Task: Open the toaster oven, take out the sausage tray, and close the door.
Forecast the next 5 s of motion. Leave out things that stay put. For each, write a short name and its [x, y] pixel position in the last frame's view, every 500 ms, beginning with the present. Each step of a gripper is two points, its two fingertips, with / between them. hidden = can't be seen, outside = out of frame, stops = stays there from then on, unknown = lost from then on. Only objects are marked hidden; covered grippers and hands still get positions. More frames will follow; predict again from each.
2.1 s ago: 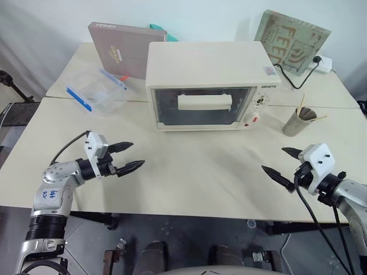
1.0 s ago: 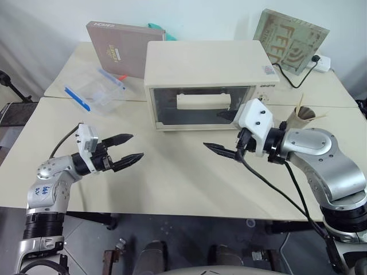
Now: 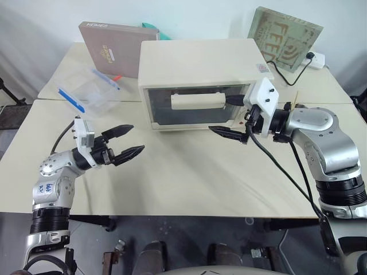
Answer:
glass oven door with white handle: [194, 106] [193, 111] [194, 117] [193, 119] [196, 131] [196, 141] [195, 147] [191, 149] [186, 150] stops
metal baking tray: hidden hidden [189, 93] [189, 93] [191, 93] [190, 93] [189, 93] [185, 94] [180, 95] [180, 96] [180, 104]
left gripper: [134, 126]/[144, 146] [133, 118]/[140, 131] [132, 108]/[134, 112] [147, 105]/[149, 108] [157, 117]/[158, 120] [164, 131]/[164, 133] [167, 149]/[168, 151] [161, 147]/[161, 149] [149, 134]/[150, 136] [135, 126]/[136, 128] [127, 124]/[128, 126]
right gripper: [221, 99]/[208, 127] [220, 112]/[208, 140] [220, 125]/[208, 154] [219, 127]/[207, 156] [222, 140]/[216, 170] [232, 150]/[233, 183] [215, 132]/[211, 158] [196, 114]/[189, 130] [186, 104]/[183, 114] [187, 107]/[186, 110] [189, 112]/[189, 115]

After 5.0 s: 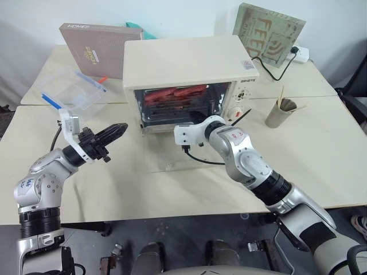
glass oven door with white handle: [184, 151] [187, 150] [190, 150] [192, 150] [191, 150] [191, 150] [193, 150] [195, 149] stops
metal baking tray: [180, 104] [183, 110] [187, 115] [189, 121] [190, 125] [189, 130] [187, 136] [189, 135] [190, 135] [192, 137] [194, 139]
red sausage: [160, 94] [163, 100] [167, 106] [169, 111] [168, 115] [164, 121] [161, 128] [164, 127] [164, 126] [165, 128] [168, 130]
red sausage: [190, 91] [194, 96] [198, 102] [201, 106] [200, 109] [197, 114] [194, 119] [196, 118] [197, 118] [197, 120] [199, 123]
left gripper: [127, 124]/[128, 126] [127, 123]/[128, 125] [128, 122]/[129, 125] [129, 122]/[130, 124] [131, 127]/[132, 129] [138, 135]/[137, 141] [146, 141]/[145, 153] [150, 136]/[149, 150] [155, 142]/[154, 145] [157, 144]/[156, 147] [159, 147]/[158, 150]
right gripper: [189, 112]/[189, 115] [193, 119]/[194, 122] [198, 125]/[198, 128] [201, 130]/[202, 133] [202, 135]/[203, 137] [201, 140]/[202, 143] [200, 144]/[201, 147] [201, 144]/[202, 147] [202, 144]/[203, 147] [200, 147]/[201, 152] [195, 150]/[195, 167]

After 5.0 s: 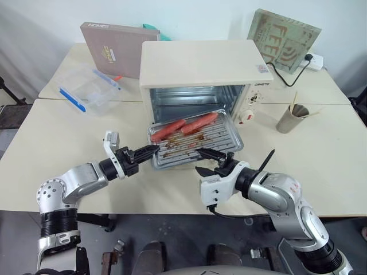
glass oven door with white handle: [196, 149] [196, 149] [196, 149] [196, 148] [196, 141] [195, 112] [196, 113] [194, 114] [195, 106] [201, 107] [208, 107]
metal baking tray: [194, 139] [171, 149] [142, 159] [111, 161] [84, 163] [87, 162] [114, 175] [156, 172] [173, 167] [182, 166] [191, 166]
red sausage: [168, 130] [146, 140] [118, 150] [87, 157] [63, 165] [75, 170] [101, 180] [139, 167] [158, 156] [168, 153] [178, 150]
red sausage: [199, 123] [177, 133] [150, 142] [124, 145] [106, 152] [118, 156] [142, 173] [178, 180] [192, 172] [198, 163] [203, 154]
left gripper: [159, 147]/[158, 150] [136, 156]/[135, 159] [108, 167]/[107, 170] [79, 176]/[79, 179] [55, 185]/[56, 188] [62, 184]/[63, 187] [86, 192]/[87, 194] [124, 179]/[123, 181] [141, 169]/[140, 172] [151, 166]/[150, 169] [160, 162]/[159, 165]
right gripper: [195, 150]/[195, 167] [214, 153]/[214, 167] [239, 152]/[239, 161] [235, 157]/[235, 160] [228, 152]/[229, 154] [228, 118]/[228, 121] [226, 111]/[226, 113] [230, 133]/[230, 135] [235, 137]/[235, 140] [239, 145]/[239, 147] [244, 152]/[244, 155]

